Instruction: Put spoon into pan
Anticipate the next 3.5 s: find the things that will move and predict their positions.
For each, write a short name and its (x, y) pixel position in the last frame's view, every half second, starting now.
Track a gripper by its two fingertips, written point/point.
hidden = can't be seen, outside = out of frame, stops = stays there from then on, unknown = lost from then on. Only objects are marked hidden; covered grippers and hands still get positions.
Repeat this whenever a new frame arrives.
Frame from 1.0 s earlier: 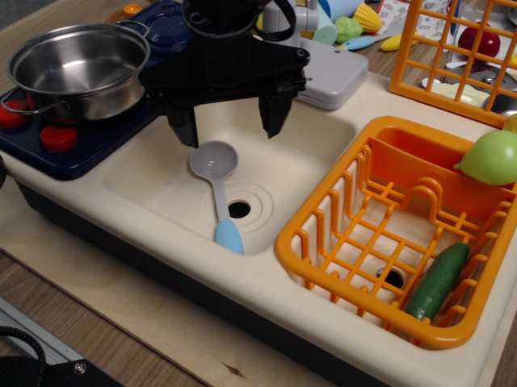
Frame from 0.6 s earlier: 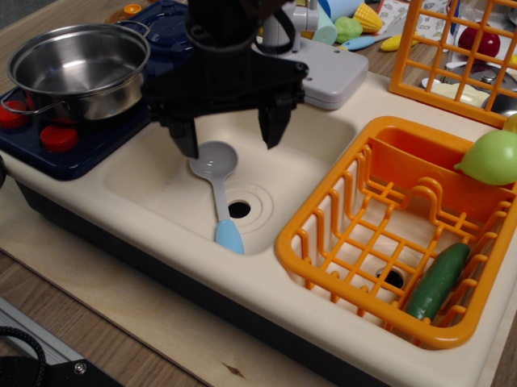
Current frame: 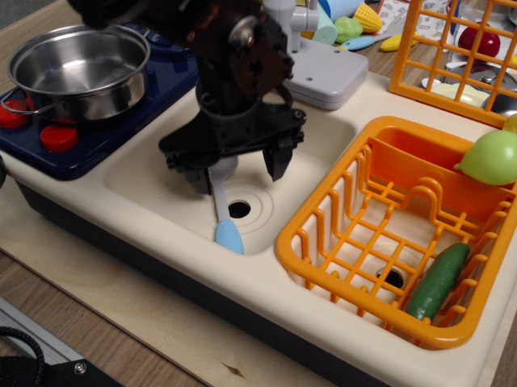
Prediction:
gray spoon with blue handle: (219, 189) (221, 190) (225, 193) (211, 133) (179, 106) (129, 75) (56, 56) (63, 67)
black robot gripper: (207, 193)/(275, 181) (211, 213)/(266, 200) (222, 220)/(242, 216) (201, 142)/(222, 140) (167, 114)/(191, 112) (114, 87)/(140, 89) (39, 65)/(63, 68) (28, 55)/(65, 59)

